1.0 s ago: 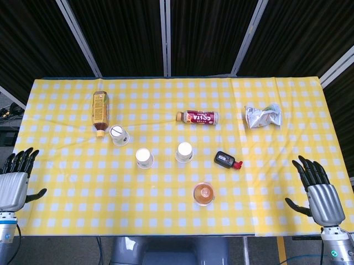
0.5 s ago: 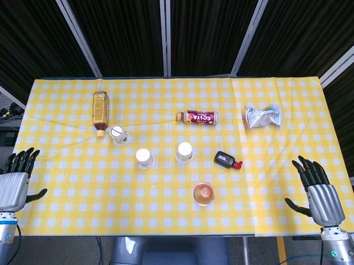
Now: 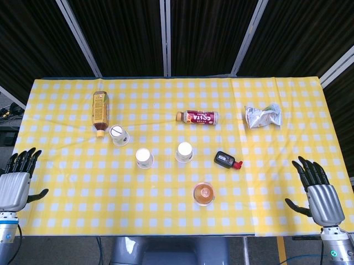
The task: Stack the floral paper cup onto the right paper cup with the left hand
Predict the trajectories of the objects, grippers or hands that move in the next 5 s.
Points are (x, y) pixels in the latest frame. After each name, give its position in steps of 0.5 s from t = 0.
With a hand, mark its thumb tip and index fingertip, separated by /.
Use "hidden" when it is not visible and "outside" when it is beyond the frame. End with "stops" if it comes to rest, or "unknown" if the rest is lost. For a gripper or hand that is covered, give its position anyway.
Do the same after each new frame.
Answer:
floral paper cup with a black line on its base: (119, 135) (119, 135) (119, 135) (119, 135) (119, 135) (119, 135) (122, 133) (133, 137) (142, 151) (141, 151) (143, 154)
left robot hand: (48, 190)/(41, 150) (51, 188)/(45, 149) (67, 170)/(70, 139) (90, 151)/(94, 126) (105, 141)/(109, 117) (112, 143)/(118, 120) (116, 139)/(121, 118) (125, 142)/(133, 122) (134, 156)/(144, 136) (134, 156)/(144, 137) (136, 158)/(146, 139)
right robot hand: (285, 199)/(292, 161) (284, 200)/(291, 162) (288, 197)/(296, 160) (294, 195)/(304, 156) (300, 193)/(313, 154) (303, 191)/(318, 153) (304, 191)/(320, 153) (303, 192)/(318, 153) (305, 191)/(322, 153) stops

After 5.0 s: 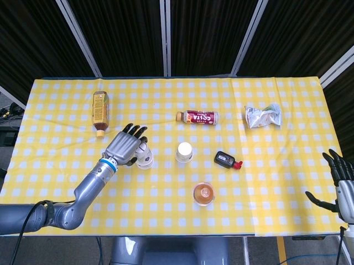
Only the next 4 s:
floral paper cup with a black line on its base: (143, 154) (144, 157) (144, 157) (145, 158) (149, 151) (166, 139) (182, 145) (186, 147) (186, 151)
white paper cup with a plain base: (144, 158) (144, 158) (144, 158) (145, 159) (150, 152) (168, 140) (183, 146) (187, 148) (186, 152)
left robot hand: (136, 158)/(146, 139) (128, 165)/(145, 136) (128, 165)/(142, 138) (137, 164)/(148, 145) (141, 156)/(151, 136) (158, 146)/(168, 124) (174, 149)/(184, 129) (177, 151)/(190, 130) (174, 154)/(191, 125)
right robot hand: (306, 192)/(323, 153) (305, 192)/(323, 153) (307, 192)/(325, 153) (306, 192)/(324, 153) (306, 192)/(324, 153) (308, 191)/(327, 152) (312, 189)/(332, 151) stops

